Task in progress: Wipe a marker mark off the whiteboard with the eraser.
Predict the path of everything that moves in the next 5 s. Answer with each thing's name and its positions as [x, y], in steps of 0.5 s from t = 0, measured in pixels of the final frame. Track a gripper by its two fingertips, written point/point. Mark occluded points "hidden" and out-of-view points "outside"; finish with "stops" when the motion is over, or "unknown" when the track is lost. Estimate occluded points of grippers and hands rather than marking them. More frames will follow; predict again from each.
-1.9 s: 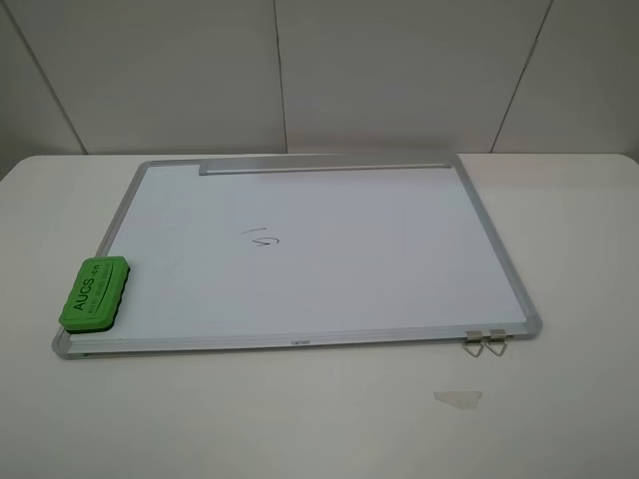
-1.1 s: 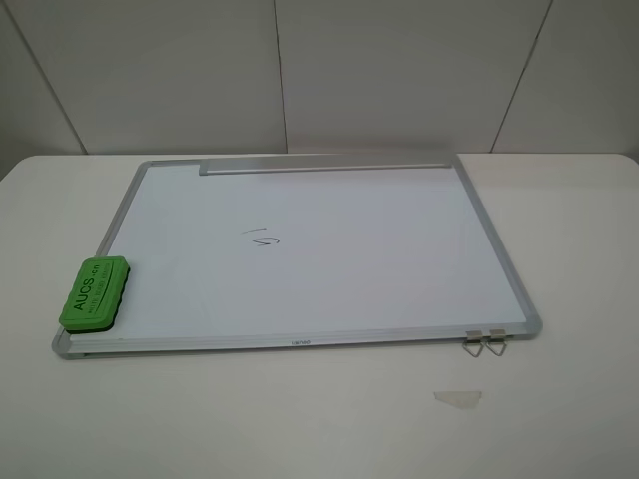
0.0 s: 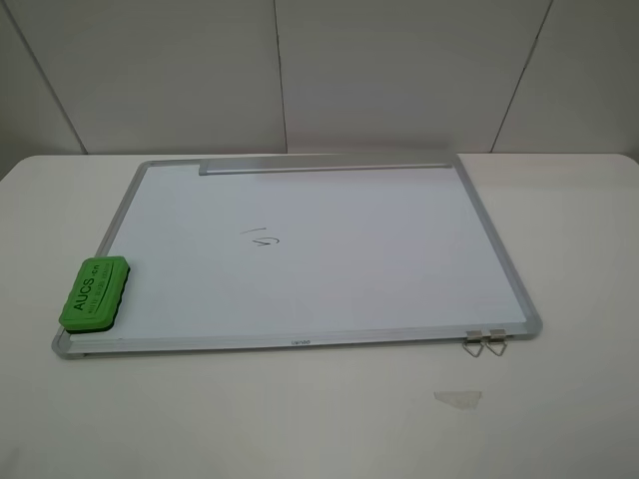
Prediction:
green whiteboard eraser: [95, 293] [95, 293] [95, 293] [95, 293] [95, 293] [95, 293] [95, 286] [96, 195] [173, 160] [248, 213] [272, 239]
black robot gripper: outside outside outside [53, 290]/[113, 279] [68, 299]/[125, 290] [68, 298]/[124, 290] [69, 290]/[123, 283] [71, 199]/[127, 195] [152, 160]/[201, 162] [230, 208]/[271, 220] [256, 232]/[293, 248]

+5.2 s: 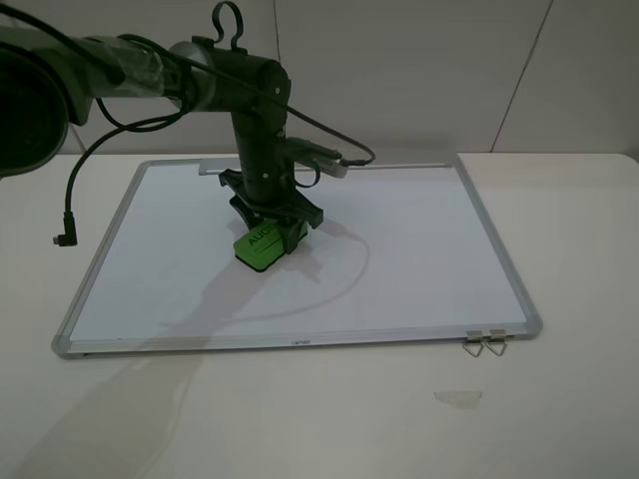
green whiteboard eraser: [271, 242] [266, 241] [242, 231] [211, 222] [242, 235] [272, 248] [186, 207] [123, 264] [96, 314] [88, 309] [93, 307]
black robot gripper: [255, 236]/[291, 251] [250, 234]/[286, 249] [224, 225]/[261, 239] [193, 216]/[231, 229] [223, 228]/[262, 243] [253, 240]/[292, 257] [164, 205]/[212, 213] [96, 268]/[151, 268] [67, 316]/[125, 316] [59, 312]/[119, 311] [43, 301]/[91, 298]

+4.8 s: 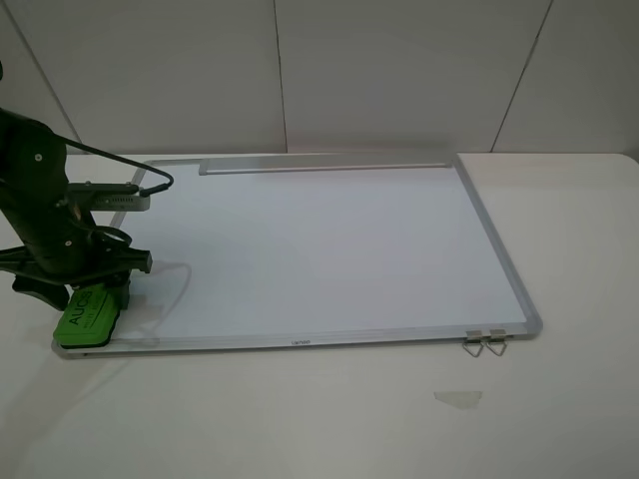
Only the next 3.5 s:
black robot gripper: [63, 309]/[125, 307] [22, 293]/[55, 288] [0, 284]/[19, 278] outside outside outside outside outside

